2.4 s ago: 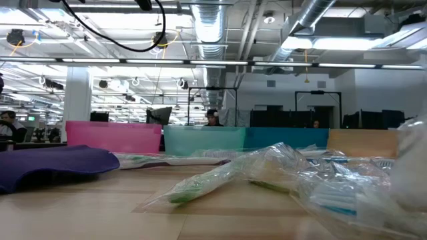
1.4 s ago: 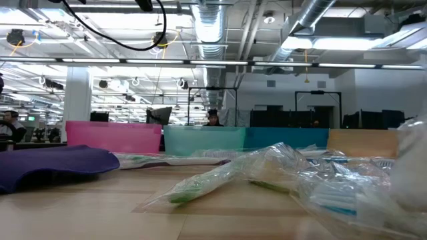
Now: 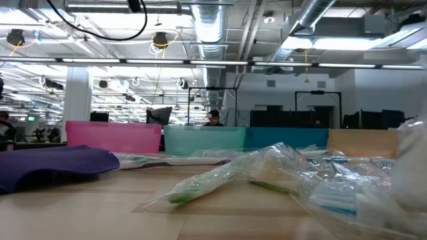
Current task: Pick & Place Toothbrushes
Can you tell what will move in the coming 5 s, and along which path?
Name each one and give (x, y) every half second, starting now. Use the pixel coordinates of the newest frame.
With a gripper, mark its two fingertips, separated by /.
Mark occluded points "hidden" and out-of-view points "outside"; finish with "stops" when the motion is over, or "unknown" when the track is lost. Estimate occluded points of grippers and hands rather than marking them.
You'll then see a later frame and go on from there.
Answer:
wrapped whitish toothbrush: hidden hidden (179, 16) (156, 56) (144, 84) (140, 91) (134, 79) (138, 58) (149, 32) hidden hidden
robot's left gripper: outside outside outside outside outside outside (106, 22)/(106, 22) (134, 50)/(134, 50) (130, 19)/(130, 19) (142, 16)/(142, 16) outside
robot's right gripper: outside outside (170, 20)/(170, 21) (150, 58)/(151, 59) (152, 100)/(152, 101) (141, 93)/(141, 93) (138, 88)/(139, 88) (137, 65)/(137, 65) (146, 38)/(146, 39) outside outside

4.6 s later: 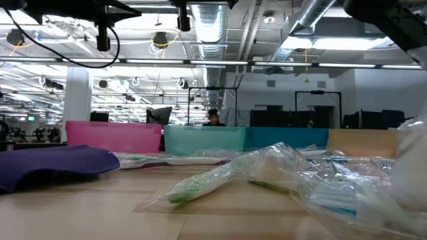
wrapped whitish toothbrush: hidden hidden hidden hidden hidden hidden hidden (159, 7) (148, 69) hidden hidden
robot's left gripper: (143, 16)/(143, 16) outside outside (154, 1)/outside (161, 6)/outside (160, 2)/outside outside (159, 18)/(158, 16) (150, 72)/(150, 71) (147, 118)/(148, 117) (152, 122)/(153, 122)
robot's right gripper: outside outside outside outside outside outside outside/(154, 3) outside/(159, 9) outside outside outside

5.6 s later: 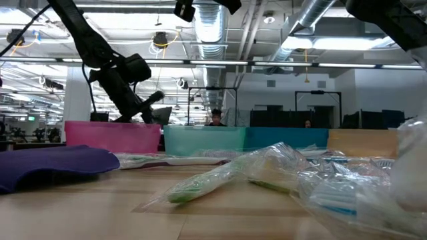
robot's left gripper: (150, 140)/(155, 137) (148, 122)/(157, 115) (150, 58)/(155, 48) (156, 31)/(157, 16) (153, 8)/outside outside outside outside outside outside outside
robot's right gripper: outside outside outside outside outside outside/(216, 3) (174, 41)/(174, 66) (136, 36)/(157, 61) (117, 2)/(140, 49) (173, 71)/(179, 86) (183, 116)/(188, 126)

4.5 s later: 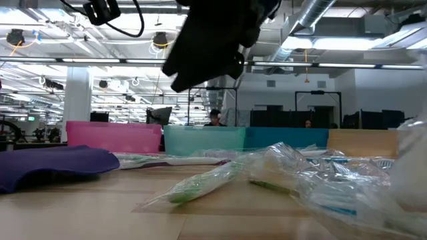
wrapped purple toothbrush: (183, 161) (183, 161) (183, 161) (183, 161) (181, 160) (179, 160) (179, 160) (181, 160) (178, 159) (181, 158) (195, 121)
wrapped green-handled toothbrush: (212, 179) (212, 179) (212, 179) (212, 179) (202, 178) (191, 178) stops
wrapped green-bristled toothbrush: (171, 159) (171, 159) (171, 159) (171, 159) (169, 159) (167, 159) (166, 159) (166, 159) (160, 159) (155, 159) (165, 151)
purple cloth: (55, 165) (55, 165) (55, 165) (55, 165) (55, 166) (55, 167) (55, 167) (55, 167) (54, 168) (53, 169) (48, 156)
robot's right gripper: (173, 71)/(179, 86) (183, 116)/(188, 126) (181, 117)/(185, 125) (192, 135)/(198, 143) (189, 133)/(193, 140) (183, 158)/(187, 163) (178, 155)/(181, 157) (203, 170)/(202, 169) (200, 189)/(200, 184) (204, 178)/(205, 178) (220, 110)/(220, 112)

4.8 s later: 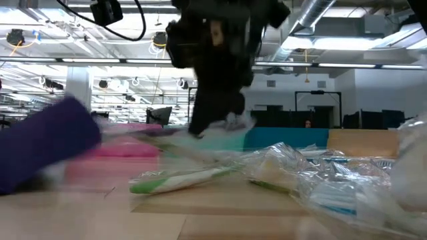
wrapped purple toothbrush: (175, 131) (225, 105) (207, 67) (222, 67) (198, 32) hidden hidden hidden hidden hidden hidden
wrapped green-bristled toothbrush: (162, 145) (169, 161) stops
purple cloth: (45, 143) (52, 174) stops
robot's left gripper: outside outside outside outside outside (183, 1)/outside (183, 4)/outside (182, 2)/outside outside outside outside
robot's right gripper: (198, 134)/(198, 134) (254, 93)/(255, 95) (215, 65)/(216, 66) (230, 80)/(231, 81) (206, 29)/(207, 30) (192, 2)/(192, 3) outside outside outside outside outside

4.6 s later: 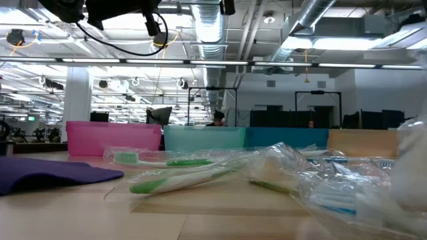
wrapped purple toothbrush: hidden hidden hidden hidden hidden hidden (202, 20) (215, 85) (207, 123) (209, 130) hidden
robot's left gripper: outside outside outside outside outside outside (176, 15)/(175, 1) outside outside outside outside
robot's right gripper: outside outside outside outside outside outside (199, 27)/(200, 28) (206, 88)/(206, 89) (201, 128)/(202, 129) (205, 133)/(206, 133) (217, 133)/(218, 134)

